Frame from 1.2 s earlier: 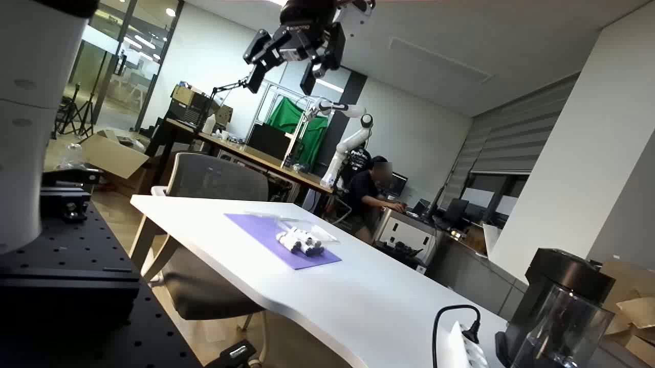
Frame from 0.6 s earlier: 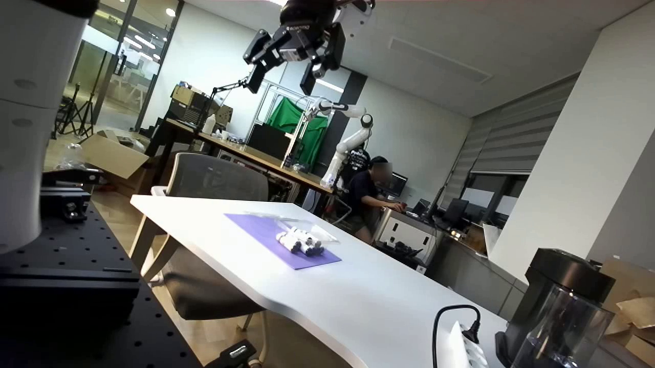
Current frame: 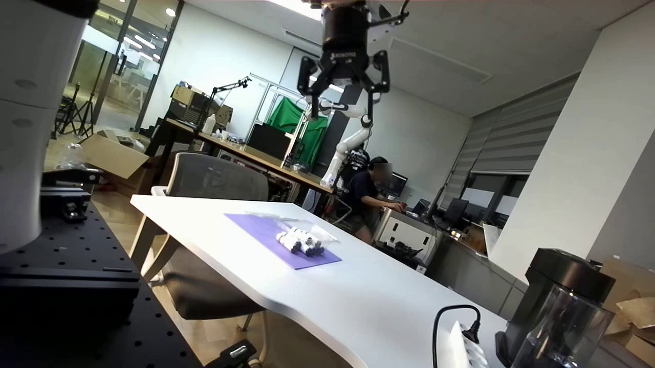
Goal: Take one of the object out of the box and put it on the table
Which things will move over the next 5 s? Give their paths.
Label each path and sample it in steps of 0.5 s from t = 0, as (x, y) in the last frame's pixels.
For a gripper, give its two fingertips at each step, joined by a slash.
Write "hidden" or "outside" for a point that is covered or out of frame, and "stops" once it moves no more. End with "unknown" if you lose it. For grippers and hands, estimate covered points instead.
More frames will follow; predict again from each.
small white cylinder with dark end: (301, 239) (301, 239) (301, 239) (301, 239) (301, 239) (301, 239) (301, 239) (301, 239) (301, 239) (301, 239) (315, 233)
gripper: (370, 118)/(320, 120) (392, 157)/(354, 155) (360, 175)/(336, 173) (361, 177)/(338, 175) (350, 186)/(330, 187) (325, 210)/(308, 211) (316, 219)/(300, 221) (312, 226)/(294, 229) (311, 228)/(293, 231) (306, 234)/(294, 237) (303, 236)/(298, 237)

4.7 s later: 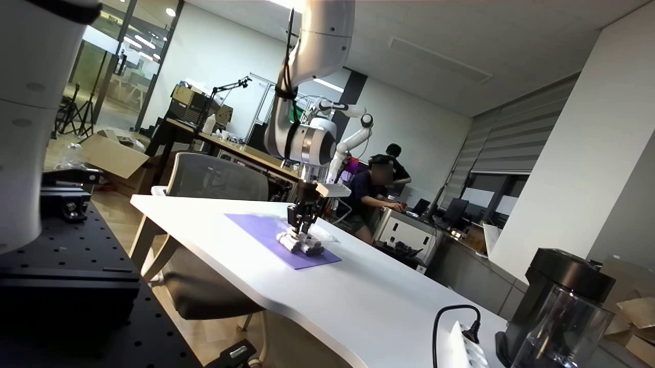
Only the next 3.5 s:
small white cylinder with dark end: (301, 239) (322, 230) (343, 220) (352, 228) (353, 248) (354, 267) (353, 273) (351, 275)
gripper: (304, 235)/(296, 237) (307, 234)/(302, 235) (341, 218)/(335, 218) (373, 243)/(365, 242) (372, 273)/(363, 270) (360, 276)/(352, 271) (359, 278)/(353, 273) (358, 281)/(353, 276)

